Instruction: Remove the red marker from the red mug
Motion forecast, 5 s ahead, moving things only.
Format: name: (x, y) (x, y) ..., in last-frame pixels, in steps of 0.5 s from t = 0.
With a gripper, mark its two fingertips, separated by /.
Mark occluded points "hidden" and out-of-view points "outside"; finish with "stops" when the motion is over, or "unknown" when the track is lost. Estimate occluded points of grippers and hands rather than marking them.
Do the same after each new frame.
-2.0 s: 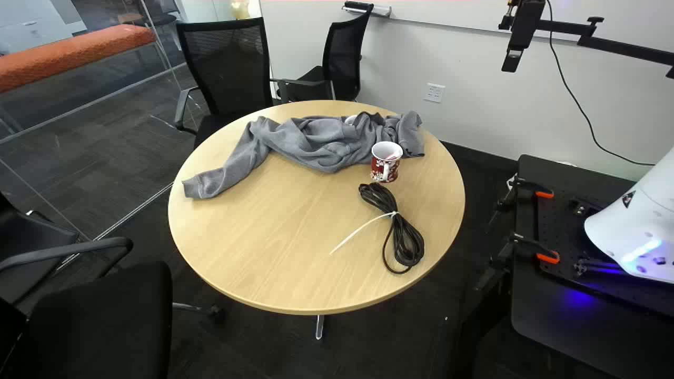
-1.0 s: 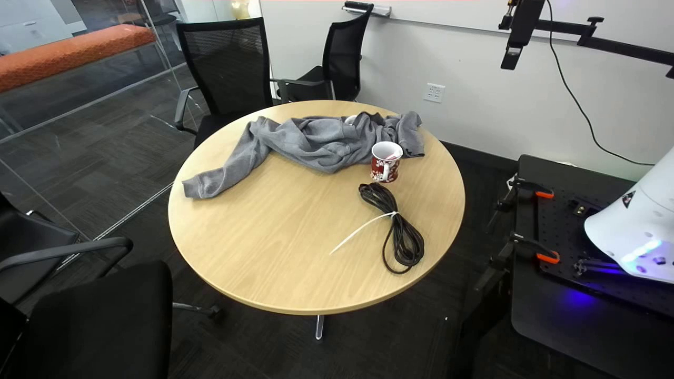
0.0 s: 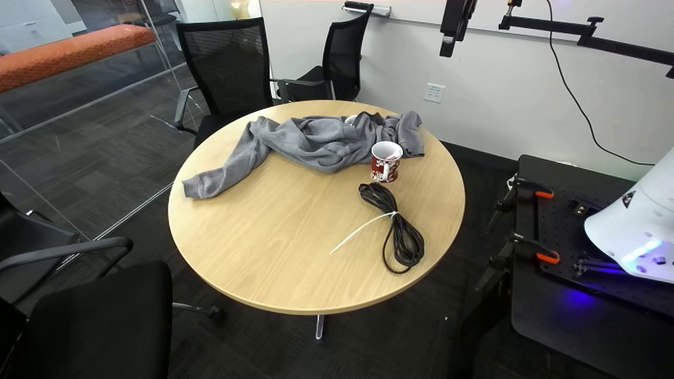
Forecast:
gripper: (454, 41)/(444, 56) (435, 79)/(423, 94) (432, 113)/(419, 128) (420, 135)/(408, 151) (420, 135)/(407, 151) (410, 132)/(397, 147) (405, 134)/(391, 149) (402, 140)/(390, 153) (399, 146)/(389, 156) stops

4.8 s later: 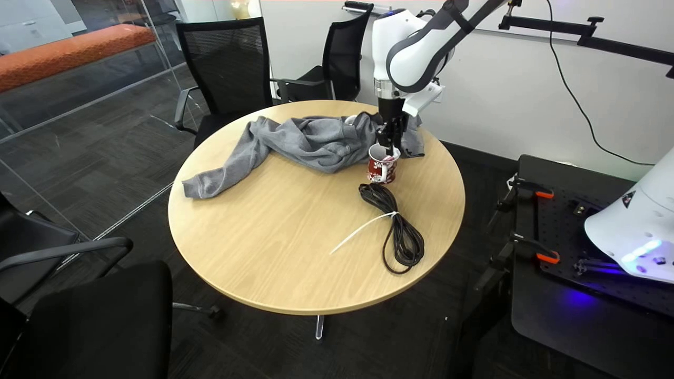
red marker: (382, 163) (383, 161) (386, 156) (390, 147) (394, 129) (387, 128) (372, 137) (364, 146) (356, 156) (346, 165) (339, 175)
gripper: (397, 147)/(390, 154) (397, 150)/(394, 153) (397, 148)/(394, 151) (402, 136)/(399, 139) (413, 114)/(409, 118) (407, 115)/(405, 120) (393, 125)/(390, 130) (380, 144)/(375, 148) (375, 145)/(370, 149) (361, 161)/(355, 164) (353, 172)/(347, 175)

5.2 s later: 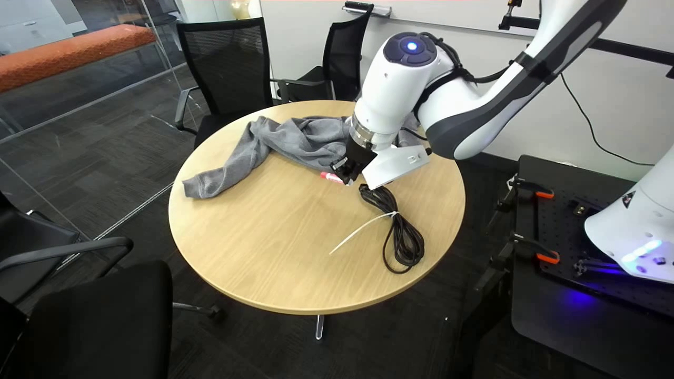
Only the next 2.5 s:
red marker: (337, 179) (334, 194) (332, 200) (326, 206) (319, 211) (314, 216)
gripper: (350, 178)/(344, 180) (347, 192)/(341, 195) (345, 201)/(339, 204) (344, 201)/(334, 207) (349, 197)/(324, 209) (339, 188)/(311, 201)

